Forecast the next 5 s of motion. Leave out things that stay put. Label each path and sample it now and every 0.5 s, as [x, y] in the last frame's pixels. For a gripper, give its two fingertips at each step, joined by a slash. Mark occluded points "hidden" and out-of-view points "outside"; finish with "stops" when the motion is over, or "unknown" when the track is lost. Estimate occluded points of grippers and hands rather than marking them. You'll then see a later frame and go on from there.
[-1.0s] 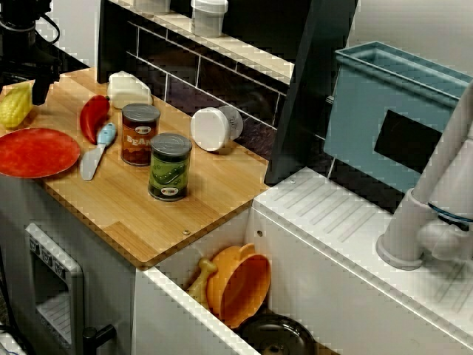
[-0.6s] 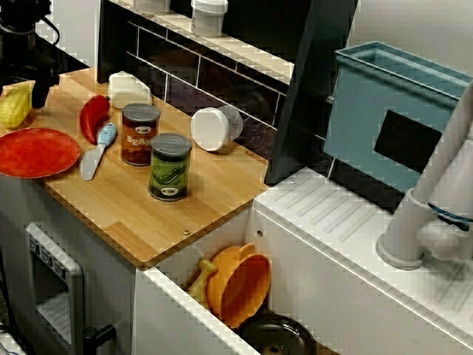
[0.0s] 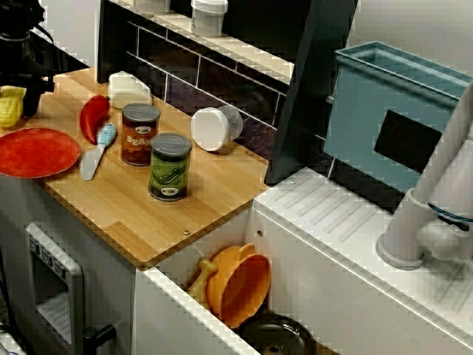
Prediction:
yellow toy corn cob: [10, 106] [17, 91] [47, 55] [59, 40] [44, 78] [25, 124] [28, 156] [64, 168] [100, 180] [128, 190] [127, 192]
green-labelled can: [169, 167] [169, 167] [169, 167] [169, 167] [169, 167] [169, 167] [171, 167] [177, 166] [183, 165] [187, 165] [187, 165]
black robot gripper: [0, 110]/[29, 115] [5, 95]/[36, 100] [28, 63]/[69, 65] [37, 51]/[86, 53] [25, 84]/[74, 90] [9, 126]/[56, 136] [14, 153]/[59, 166] [48, 159]/[91, 172] [81, 164]/[123, 177] [107, 164]/[148, 177] [97, 142]/[141, 155]

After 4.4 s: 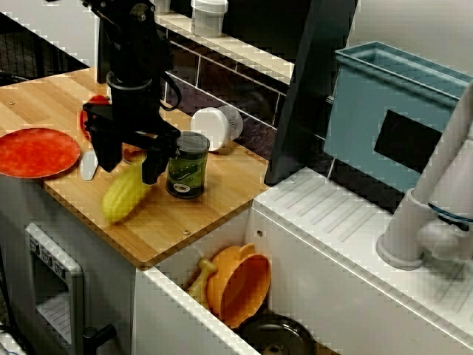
black robot gripper: [109, 169]/[149, 182] [99, 147]/[142, 160] [90, 125]/[135, 137] [80, 103]/[128, 115] [53, 95]/[94, 107] [46, 124]/[83, 139] [49, 126]/[84, 144] [45, 126]/[78, 147] [40, 136]/[70, 158] [39, 141]/[66, 161] [42, 153]/[54, 161]

